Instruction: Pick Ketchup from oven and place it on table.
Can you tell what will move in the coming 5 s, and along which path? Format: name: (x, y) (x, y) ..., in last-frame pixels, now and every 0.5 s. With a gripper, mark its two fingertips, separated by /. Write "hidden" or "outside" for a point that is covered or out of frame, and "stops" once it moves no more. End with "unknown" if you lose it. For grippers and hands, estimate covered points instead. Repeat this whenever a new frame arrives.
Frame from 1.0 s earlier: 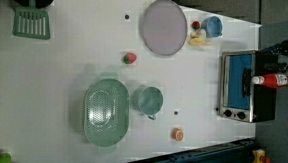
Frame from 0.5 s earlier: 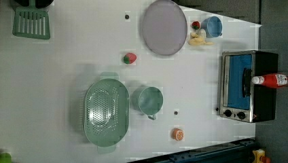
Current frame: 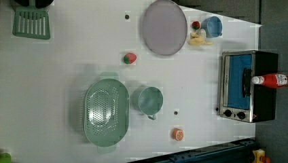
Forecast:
red ketchup bottle: (273, 81) (273, 81) (273, 81) (273, 81) (271, 81) (273, 80) (275, 82) (283, 60) (268, 55) (235, 64) (209, 76)
black robot gripper: outside outside outside outside (278, 73)/(278, 93) (280, 73)/(278, 92) (281, 76)/(279, 94) outside outside (231, 53)/(244, 69) (205, 66)/(217, 80)

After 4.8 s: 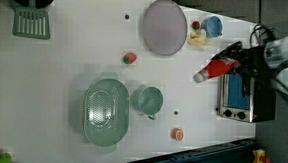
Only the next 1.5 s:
red ketchup bottle: (217, 69) (197, 85) (190, 87) (185, 87)
black robot gripper: (213, 59)/(226, 74) (193, 77)/(205, 89) (188, 75)/(199, 89) (184, 74)/(196, 88)

